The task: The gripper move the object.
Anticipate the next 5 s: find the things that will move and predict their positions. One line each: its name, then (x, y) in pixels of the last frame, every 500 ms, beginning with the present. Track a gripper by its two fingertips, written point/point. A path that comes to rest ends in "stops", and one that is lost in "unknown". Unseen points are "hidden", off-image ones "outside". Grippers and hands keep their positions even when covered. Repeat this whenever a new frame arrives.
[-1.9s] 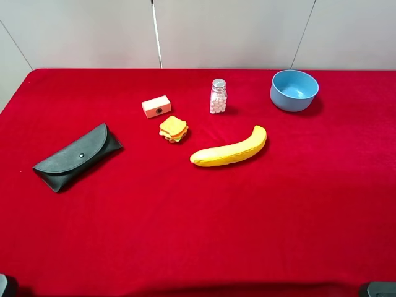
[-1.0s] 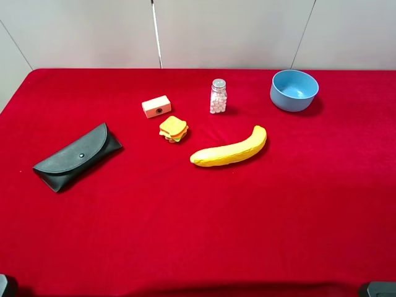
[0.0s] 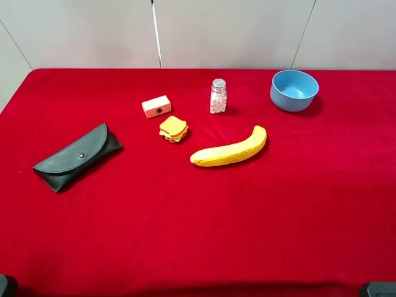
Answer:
black robot gripper: outside outside (22, 144)/(19, 140) (56, 146)/(46, 135) (76, 151)/(63, 135) (86, 157)/(71, 141) (94, 162)/(78, 146) (91, 160)/(79, 146) (89, 157)/(81, 147) (87, 157)/(80, 148) (88, 153)/(81, 144)

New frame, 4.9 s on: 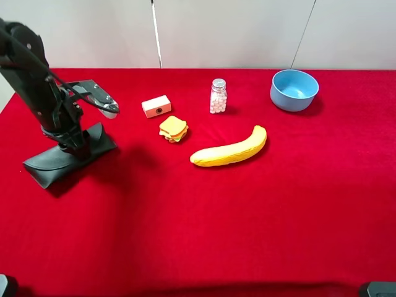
black leather glasses case: (71, 155) (88, 128) (124, 102) (185, 77) (254, 94) (299, 127) (306, 161) (302, 177) (299, 182) stops
black robot gripper: (85, 158)/(77, 148) (106, 130)/(99, 120) (142, 104)/(136, 93) (202, 81)/(196, 70) (280, 103)/(272, 89) (334, 146)/(323, 125) (337, 187)/(328, 162) (328, 203)/(321, 178) (324, 207)/(318, 182) (323, 209)/(317, 181) (321, 208)/(317, 171)

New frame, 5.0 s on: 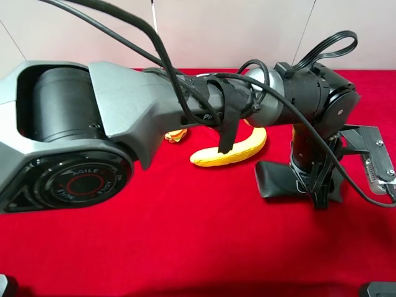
black robot gripper: (321, 209)/(317, 172) (321, 208)/(317, 164) (320, 185)/(316, 138) (318, 142)/(314, 95) (256, 116)/(248, 70) (127, 119)/(102, 76) (47, 174)/(24, 145) (15, 196)/(1, 182) outside outside outside

